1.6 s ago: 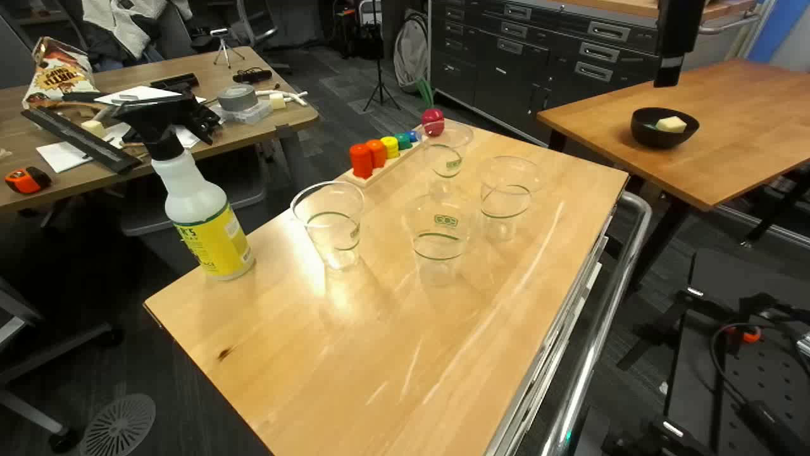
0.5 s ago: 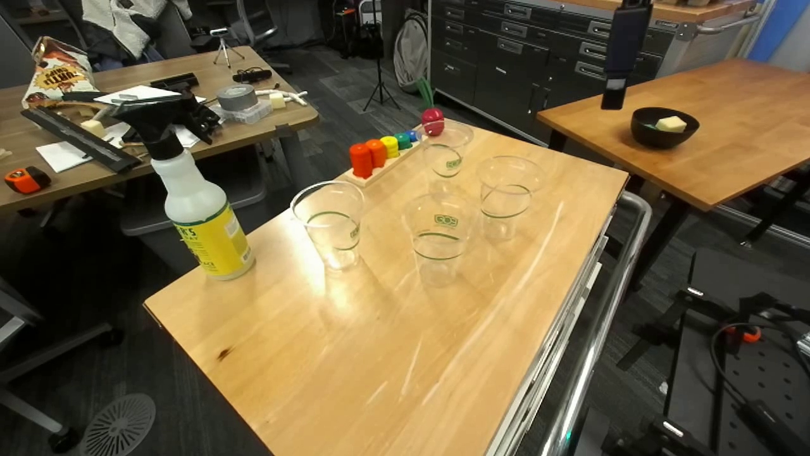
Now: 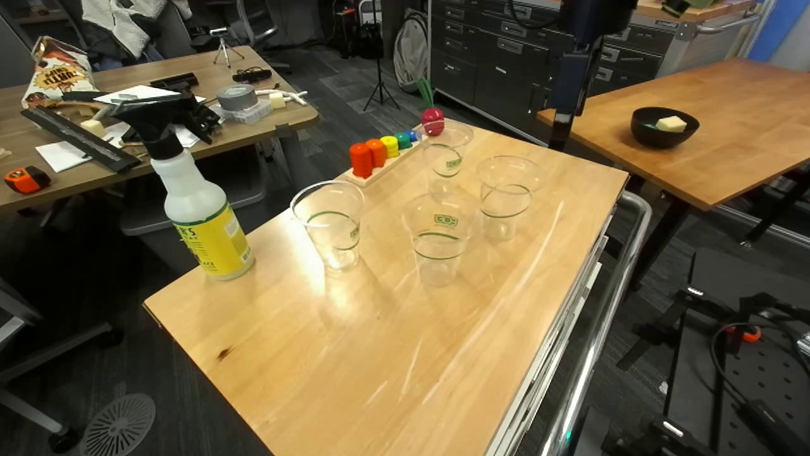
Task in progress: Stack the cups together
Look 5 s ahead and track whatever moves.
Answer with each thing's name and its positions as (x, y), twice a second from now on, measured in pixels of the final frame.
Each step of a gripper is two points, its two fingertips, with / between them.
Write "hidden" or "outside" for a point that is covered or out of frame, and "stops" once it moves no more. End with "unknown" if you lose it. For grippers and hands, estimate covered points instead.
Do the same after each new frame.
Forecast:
clear plastic cup with green stripe: (506, 196) (506, 196) (506, 196) (504, 194) (504, 186) (501, 163) (493, 131) (482, 100) (439, 103) (436, 95) (440, 104)
gripper: (572, 118)/(560, 141) (560, 142)/(547, 166) (540, 157)/(523, 179) (521, 178)/(510, 189) (509, 172)/(507, 174) (534, 161)/(531, 164) (558, 116)/(556, 117) (499, 91)/(498, 91) (454, 102)/(453, 102) (454, 82)/(452, 82) (458, 107)/(456, 107)

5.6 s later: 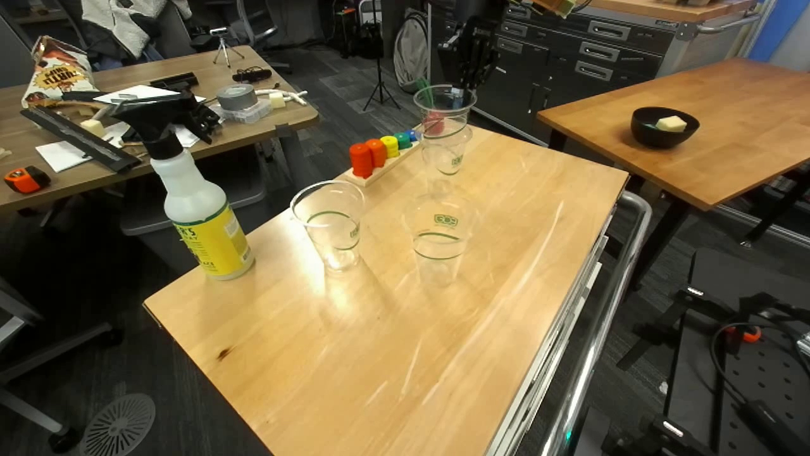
clear plastic cup with green stripe: (444, 124) (445, 135) (445, 146) (445, 153) (446, 145) (453, 125) (467, 103) (481, 80) (480, 84) (468, 110) (443, 136)
clear plastic cup with green stripe: (445, 157) (445, 158) (445, 158) (444, 158) (446, 150) (453, 131) (467, 110) (481, 88) (480, 93) (466, 119) (443, 144)
gripper: (462, 116)/(459, 116) (471, 115)/(451, 120) (483, 124)/(455, 133) (470, 138)/(457, 143) (462, 138)/(459, 139) (470, 103)/(467, 103) (479, 32)/(475, 32) (501, 17)/(498, 17) (514, 70)/(512, 70) (495, 90)/(494, 90) (459, 112)/(457, 112)

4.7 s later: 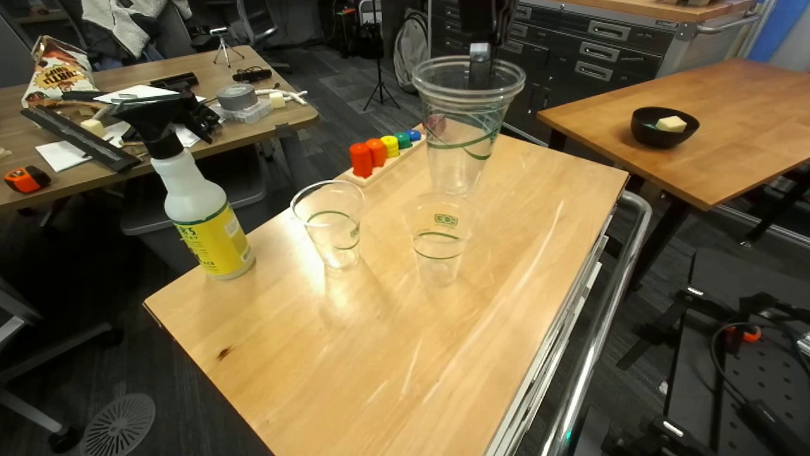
clear plastic cup with green stripe: (463, 119) (436, 144) (440, 163) (450, 177) (450, 195) (446, 216) (445, 223) stops
clear plastic cup with green stripe: (462, 128) (436, 152) (440, 171) (450, 183) (450, 201) (446, 221) (444, 228) stops
gripper: (484, 95)/(482, 95) (455, 124)/(453, 125) (458, 142)/(457, 142) (467, 155)/(466, 157) (471, 164)/(469, 165) (469, 163)/(465, 167) (471, 150)/(453, 164) (484, 135)/(457, 162) (493, 153)/(463, 186) (493, 165)/(463, 200) (484, 188)/(463, 213)

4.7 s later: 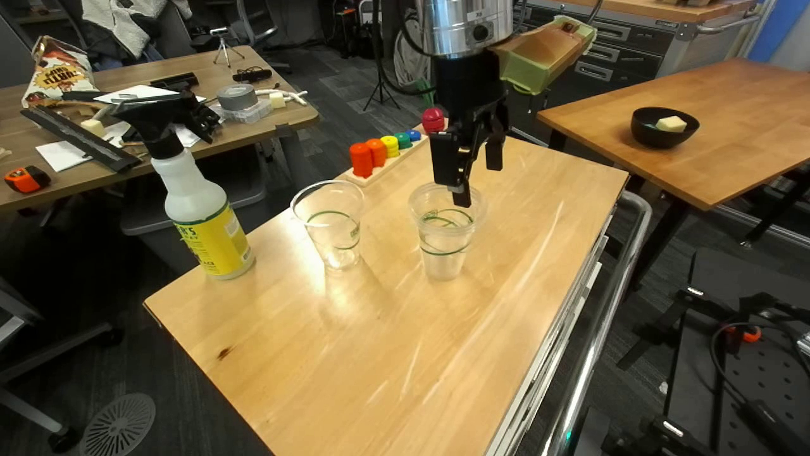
clear plastic cup with green stripe: (445, 223) (445, 223) (445, 224) (453, 210) (446, 172) (386, 135) (314, 122) (297, 122) (308, 130) (322, 146) (328, 169)
clear plastic cup with green stripe: (444, 228) (445, 229) (445, 229) (453, 215) (447, 179) (387, 143) (315, 130) (298, 128) (309, 136) (324, 152) (330, 176)
clear plastic cup with green stripe: (444, 233) (444, 234) (444, 234) (453, 220) (448, 185) (388, 151) (317, 138) (299, 136) (311, 143) (325, 159) (331, 182)
gripper: (493, 171)/(464, 206) (474, 198)/(460, 213) (466, 206)/(462, 210) (475, 190)/(472, 194) (478, 142)/(474, 144) (423, 95)/(418, 95) (350, 97)/(343, 97) (328, 103)/(322, 103) (344, 102)/(338, 102) (358, 128)/(353, 129) (358, 146)/(353, 148)

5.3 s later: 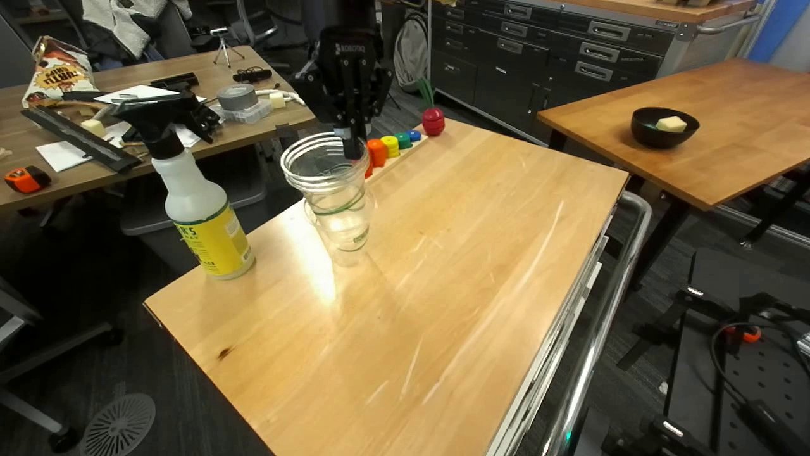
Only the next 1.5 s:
clear plastic cup with green stripe: (332, 185) (349, 210) stops
clear plastic cup with green stripe: (334, 191) (351, 215) stops
clear plastic cup with green stripe: (335, 198) (352, 219) stops
gripper: (361, 160)/(356, 162) (382, 171)/(358, 182) (391, 145)/(346, 168) (424, 59)/(379, 81)

